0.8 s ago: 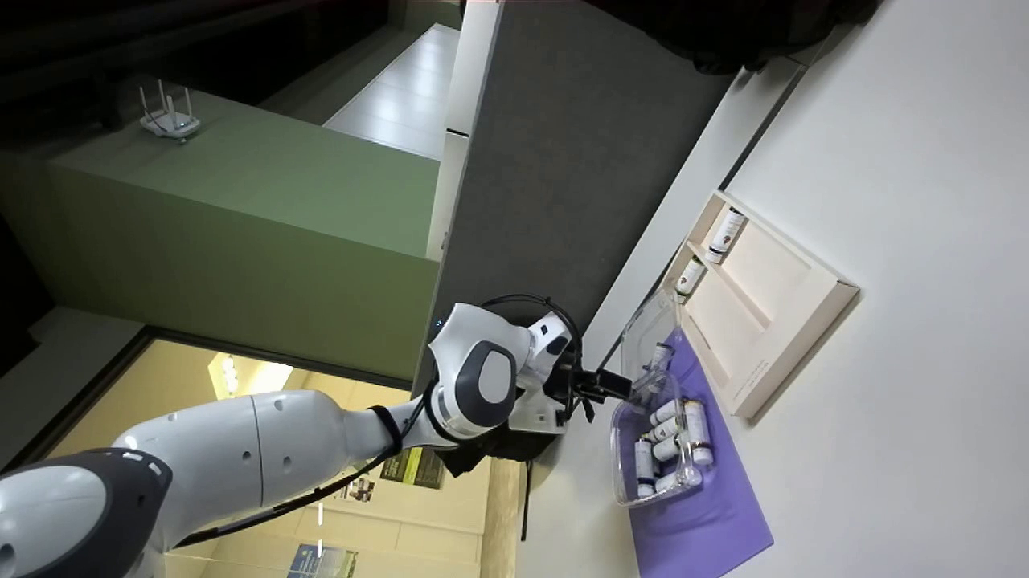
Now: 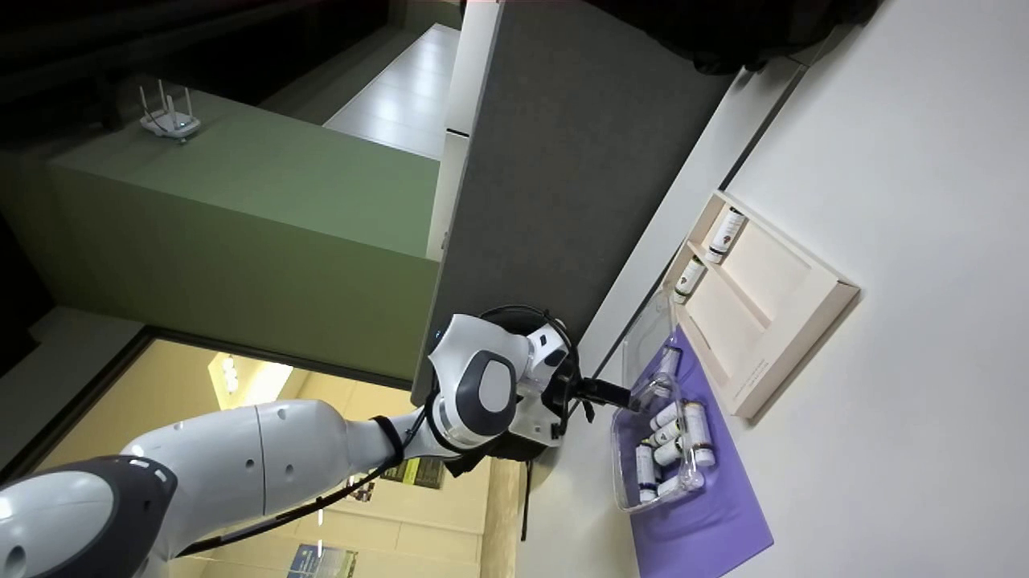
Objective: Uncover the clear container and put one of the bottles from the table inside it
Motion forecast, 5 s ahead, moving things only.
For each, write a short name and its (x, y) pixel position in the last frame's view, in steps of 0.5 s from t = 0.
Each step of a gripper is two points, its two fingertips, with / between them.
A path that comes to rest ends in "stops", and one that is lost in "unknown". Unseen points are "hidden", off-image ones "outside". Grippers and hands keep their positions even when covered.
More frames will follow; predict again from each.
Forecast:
clear container holding bottles: (661, 451) (662, 455) (661, 452) (654, 431) (653, 419) (659, 424) stops
clear plastic lid: (648, 348) (646, 350) (644, 353) (638, 362) (632, 372) stops
gripper: (637, 406)/(605, 401) (637, 410)/(605, 403) (635, 412)/(605, 405) (631, 419)/(615, 414) (628, 428)/(603, 420) (626, 430)/(595, 421) (603, 427)/(571, 418) (592, 409)/(557, 401) (601, 335)/(561, 334) (623, 306)/(581, 308) (665, 341)/(618, 340)

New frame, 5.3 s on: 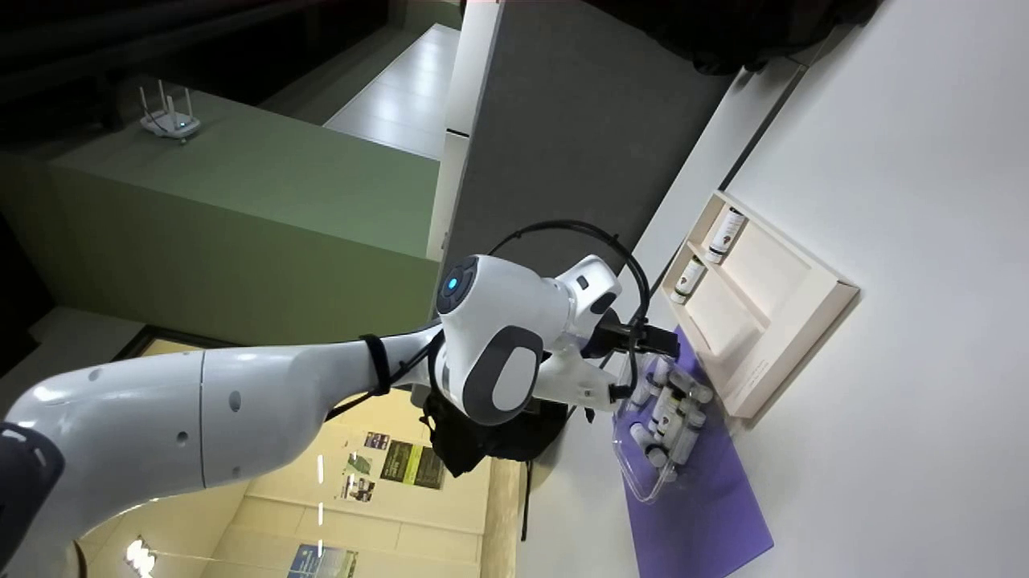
clear container holding bottles: (662, 432) (654, 457) (646, 475) stops
white bottle with dark band: (662, 366) (664, 366) (664, 368) (664, 368) (664, 368) (664, 368) (662, 370) (659, 372) (656, 374) (650, 366) (621, 345)
gripper: (677, 351)/(628, 349) (673, 386)/(623, 380) (667, 411)/(618, 402) (649, 377)/(602, 373) (644, 350)/(599, 349) (667, 350)/(622, 348) (676, 359)/(632, 356) (674, 362)/(645, 360) (666, 359)/(650, 358) (664, 355)/(648, 354) (630, 326)/(614, 327)

